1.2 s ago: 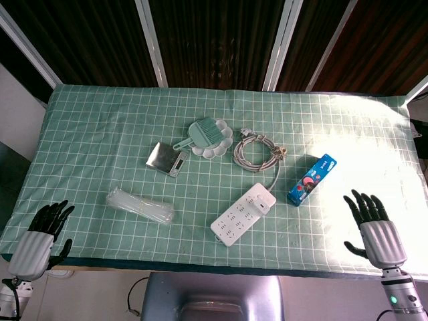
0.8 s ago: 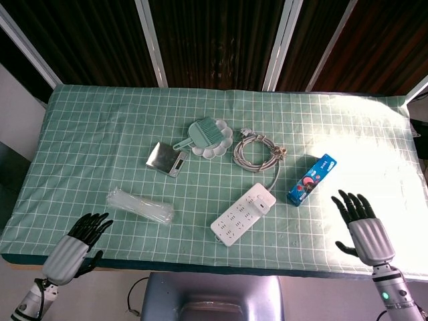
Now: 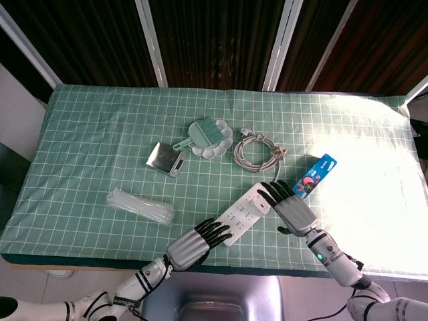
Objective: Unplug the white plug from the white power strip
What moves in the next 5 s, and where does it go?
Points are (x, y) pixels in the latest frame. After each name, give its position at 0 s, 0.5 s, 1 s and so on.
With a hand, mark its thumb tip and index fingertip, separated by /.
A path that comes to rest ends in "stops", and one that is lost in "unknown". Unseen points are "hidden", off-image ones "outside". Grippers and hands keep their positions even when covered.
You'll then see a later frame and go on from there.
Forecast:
left robot hand: (208, 252)/(232, 235) (219, 248)/(241, 231) stops
right robot hand: (278, 228)/(257, 190) (270, 225)/(247, 189) (263, 225)/(237, 193) (260, 225)/(234, 195) (261, 223)/(236, 196) (265, 219)/(242, 194) (263, 216)/(246, 199) (262, 215)/(248, 199) stops

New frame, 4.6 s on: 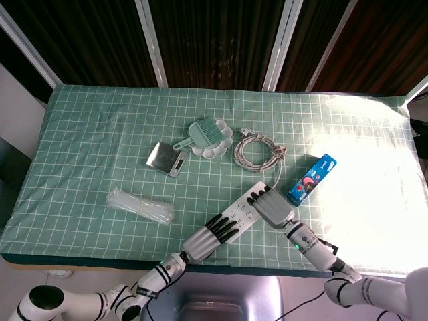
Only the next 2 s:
white plug: hidden hidden (310, 204) (302, 217) (298, 225)
white power strip: (243, 212) (243, 212) (238, 207) (235, 205) (234, 205)
left robot hand: (217, 248)/(239, 230) (217, 248)/(239, 230) (207, 239)/(227, 220) (201, 233)/(221, 215) (167, 221)/(183, 200)
right robot hand: (261, 214)/(247, 199) (260, 213)/(249, 196) (292, 218)/(281, 205) (305, 224)/(291, 205) (327, 230)/(314, 194)

